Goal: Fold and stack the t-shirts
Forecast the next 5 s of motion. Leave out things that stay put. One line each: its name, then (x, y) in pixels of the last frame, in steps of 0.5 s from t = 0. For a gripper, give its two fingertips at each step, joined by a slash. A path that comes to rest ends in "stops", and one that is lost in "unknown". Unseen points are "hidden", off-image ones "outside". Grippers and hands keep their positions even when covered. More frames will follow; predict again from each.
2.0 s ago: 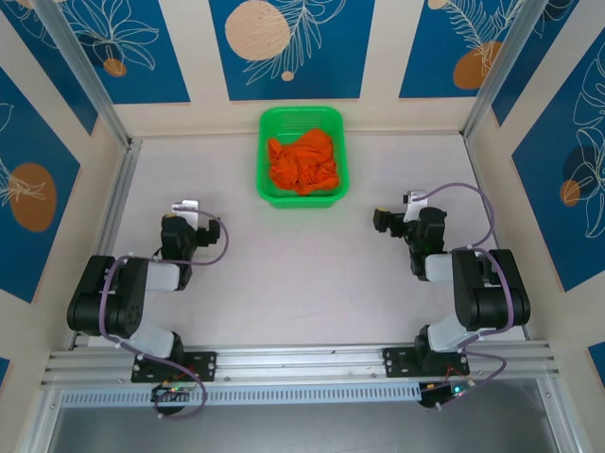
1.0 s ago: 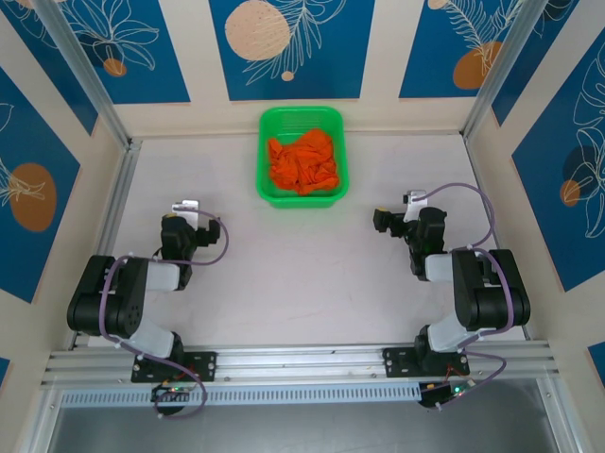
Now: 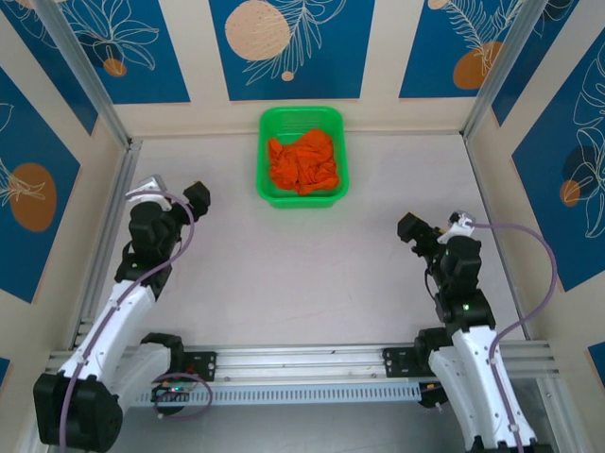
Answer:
orange t-shirt: (303, 163) (303, 163) (303, 163) (297, 152) (282, 127) (382, 153) (404, 217) (389, 257) (386, 260) stops
green plastic basket: (302, 157) (302, 157) (303, 156) (304, 156) (305, 157) (305, 157) (304, 157) (271, 160) (221, 165) (210, 167) (209, 166)
robot's left gripper: (171, 197)/(199, 184) (223, 201)/(247, 191) (242, 207)/(259, 201) (241, 207)/(264, 200) (242, 201)/(265, 192) (242, 191)/(265, 180) (254, 194)/(273, 187) (241, 192)/(245, 191) (168, 212)/(181, 205) (191, 163)/(222, 153) (245, 185)/(269, 185)
robot's right gripper: (409, 214)/(434, 228) (309, 166)/(327, 170) (278, 176)/(301, 179) (283, 164)/(284, 164) (311, 74)/(312, 74) (415, 100)/(417, 99) (428, 130)/(429, 130) (404, 213)/(405, 213) (383, 221)/(383, 222) (370, 225)/(371, 225) (370, 225)/(370, 226)

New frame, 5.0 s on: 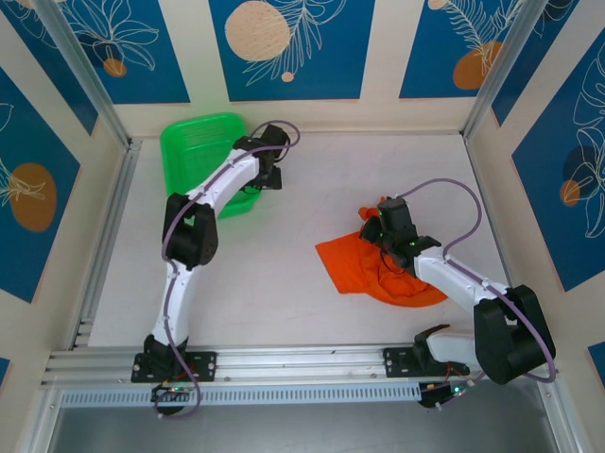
orange t-shirt: (386, 260) (386, 260) (386, 260) (386, 260) (386, 260) (386, 259) (388, 258) (376, 248) (346, 225) (317, 202) (310, 202)
green plastic basket: (209, 166) (181, 163) (148, 164) (145, 161) (139, 161) stops
robot's left gripper: (245, 185)/(269, 184) (217, 191)/(223, 192) (185, 187)/(189, 188) (173, 178)/(181, 180) (163, 169)/(195, 172) (235, 194)/(266, 186) (311, 250)/(334, 248) (319, 246)/(333, 247) (320, 226)/(320, 226) (235, 120)/(235, 120) (241, 129)/(241, 129)
robot's right gripper: (370, 225)/(370, 226) (370, 225)/(370, 226) (369, 225)/(370, 226) (369, 226)/(369, 226) (369, 226)/(369, 226) (374, 201)/(375, 201) (391, 207)/(392, 207) (402, 214)/(403, 214) (406, 217)/(407, 217) (406, 193)/(406, 193) (398, 193)/(398, 193)

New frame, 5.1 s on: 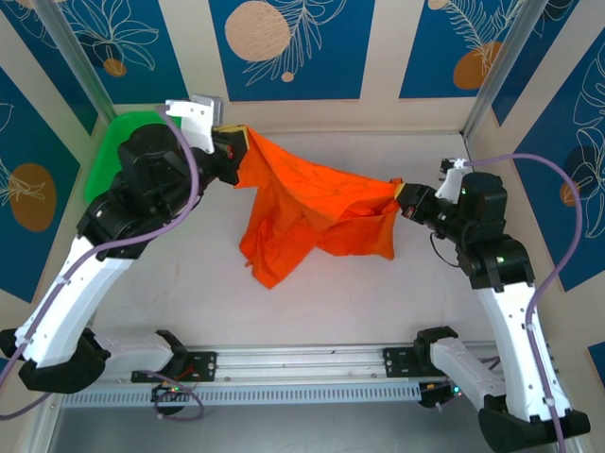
orange t-shirt: (310, 203) (306, 193) (294, 253) (293, 252) (292, 250) (290, 243) (291, 235) (289, 233) (286, 232) (286, 230) (291, 226)
robot's left gripper: (242, 129)/(242, 129) (190, 102)/(190, 102) (191, 135)/(222, 123) (216, 176)/(249, 167) (260, 224)/(290, 223) (244, 243)/(271, 231) (232, 250)/(259, 233) (253, 203)/(281, 195) (252, 212)/(269, 207) (236, 225)/(246, 219) (217, 227)/(235, 216)
robot's right gripper: (400, 189)/(401, 189) (401, 157)/(404, 158) (355, 166)/(376, 178) (375, 246)/(394, 257) (374, 269)/(381, 273) (372, 196)/(373, 196) (328, 145)/(347, 152) (350, 240)/(365, 247) (355, 242)/(356, 242) (373, 163)/(375, 164) (364, 192)/(380, 198)

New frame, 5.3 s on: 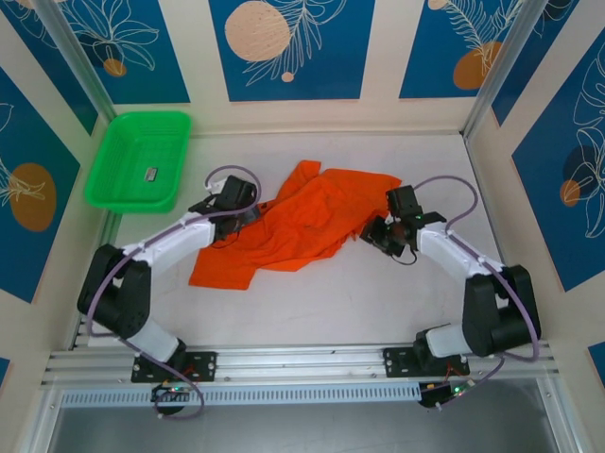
orange t-shirt: (293, 224) (293, 224) (293, 224) (293, 224) (292, 224) (294, 224) (295, 224) (295, 224) (299, 218) (307, 208) (312, 203)
robot's left gripper: (226, 218)/(248, 208) (191, 259)/(214, 246) (179, 287)/(195, 273) (181, 288)/(189, 281) (186, 283)/(188, 282) (202, 267)/(202, 267) (204, 266)/(204, 266) (204, 265)/(204, 265) (201, 249)/(201, 249) (196, 233)/(196, 233) (208, 245)/(208, 245)
robot's right gripper: (365, 236)/(375, 242) (355, 237)/(364, 246) (349, 231)/(357, 243) (355, 237)/(362, 249) (354, 236)/(360, 247) (353, 234)/(358, 244) (353, 230)/(356, 239) (353, 233)/(353, 234) (372, 217)/(372, 217) (415, 225)/(415, 226) (412, 254)/(413, 255)

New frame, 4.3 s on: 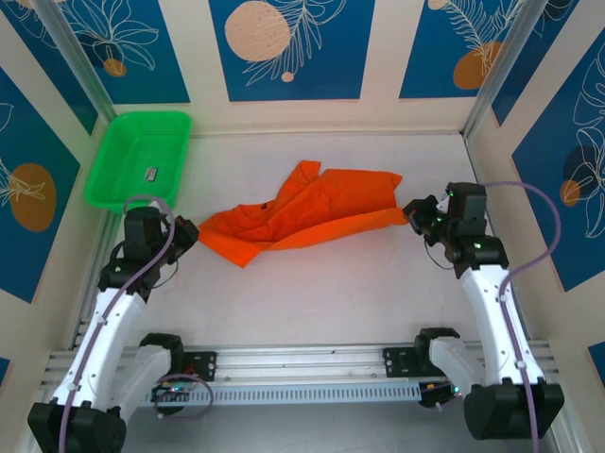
orange t-shirt: (305, 210) (310, 205) (316, 200) (323, 154) (309, 117) (286, 174) (302, 213) (302, 212) (304, 208) (307, 204) (309, 204)
robot's left gripper: (195, 228)/(195, 228) (202, 240)/(202, 240) (219, 210)/(219, 210) (236, 84)/(236, 84) (187, 5)/(187, 5) (164, 256)/(169, 252) (177, 211)/(191, 201) (234, 221)/(248, 216) (235, 233)/(250, 228) (243, 226)/(262, 216) (216, 242)/(232, 230)
robot's right gripper: (406, 208)/(406, 208) (415, 247)/(416, 247) (413, 224)/(413, 225) (410, 84)/(410, 85) (436, 31)/(437, 32) (401, 218)/(404, 221) (402, 220)/(416, 235) (375, 224)/(386, 234) (378, 206)/(388, 217) (399, 198)/(411, 214) (402, 224)/(415, 241)

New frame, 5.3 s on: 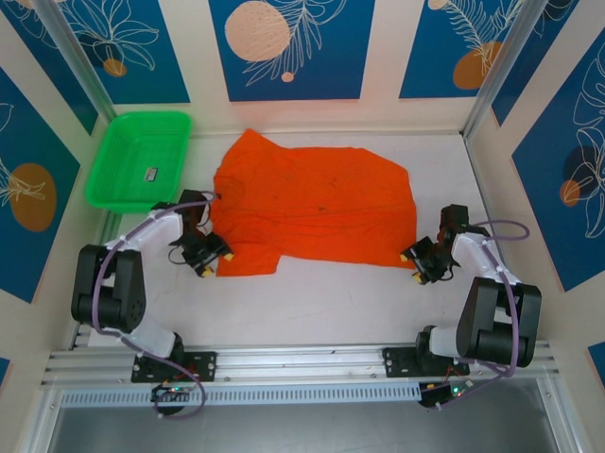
orange t-shirt: (309, 204) (309, 204) (309, 204) (306, 209) (301, 218) (299, 215) (301, 203) stops
robot's left gripper: (213, 271)/(228, 260) (215, 279)/(226, 270) (218, 274)/(223, 270) (214, 277)/(214, 277) (205, 303)/(205, 303) (218, 242)/(218, 242) (228, 205)/(229, 205) (201, 208)/(217, 194) (202, 267)/(216, 249) (211, 251)/(215, 245) (191, 239)/(194, 237)
robot's right gripper: (404, 260)/(414, 274) (411, 260)/(418, 272) (412, 266)/(416, 273) (414, 271)/(414, 272) (410, 283)/(411, 284) (414, 248)/(414, 248) (411, 225)/(411, 226) (404, 212)/(412, 226) (388, 242)/(397, 254) (388, 240)/(395, 251) (392, 246)/(400, 257)

